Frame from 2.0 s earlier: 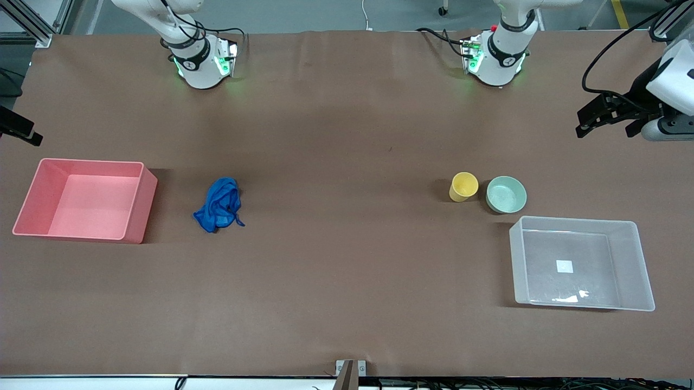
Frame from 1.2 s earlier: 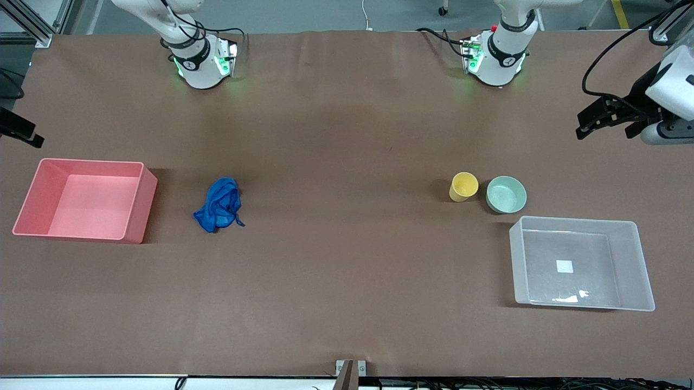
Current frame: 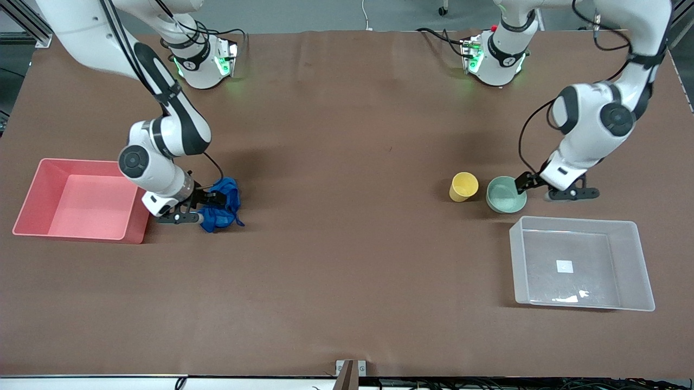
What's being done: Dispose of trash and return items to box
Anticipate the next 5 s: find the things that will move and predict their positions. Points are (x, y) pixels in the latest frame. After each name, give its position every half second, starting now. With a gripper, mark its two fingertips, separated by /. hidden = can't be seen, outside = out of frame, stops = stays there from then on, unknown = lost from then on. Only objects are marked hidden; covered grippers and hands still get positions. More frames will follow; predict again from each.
blue cloth: (219, 206) (220, 206) (212, 203) (117, 187) (76, 192) (103, 195) (108, 199) stops
mint green bowl: (506, 195) (506, 195) (507, 201) (534, 182) (561, 225) (566, 265) (553, 262) stops
robot's left gripper: (518, 193)/(547, 192) (512, 201)/(528, 201) (521, 204)/(523, 204) (551, 179)/(552, 179) (579, 229)/(581, 229) (581, 267)/(582, 267) (568, 265)/(570, 265) (561, 262)/(577, 261) (580, 237)/(616, 238) (538, 181)/(574, 185) (484, 182)/(515, 185)
robot's right gripper: (196, 205)/(222, 205) (210, 207)/(218, 207) (202, 202)/(207, 203) (98, 186)/(104, 187) (66, 194)/(72, 194) (91, 195)/(96, 195) (73, 201)/(96, 200) (22, 175)/(60, 179) outside/(17, 130) outside/(29, 131) outside/(34, 130)

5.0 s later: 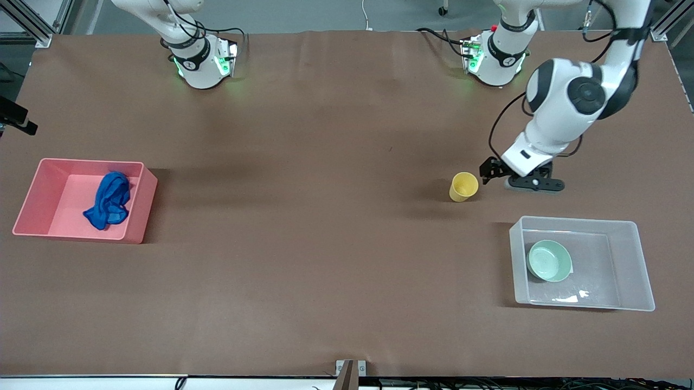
yellow cup: (463, 186) (463, 186) (467, 187) (479, 191) (512, 214) (545, 238) (558, 251) stops
robot's left gripper: (485, 182)/(516, 185) (470, 186)/(493, 190) (475, 190)/(478, 190) (494, 193)/(495, 193) (569, 230)/(570, 230) (575, 250)/(577, 250) (567, 254)/(570, 254) (574, 255)/(601, 259) (598, 178)/(641, 185) (606, 135)/(655, 140) (603, 132)/(651, 137)

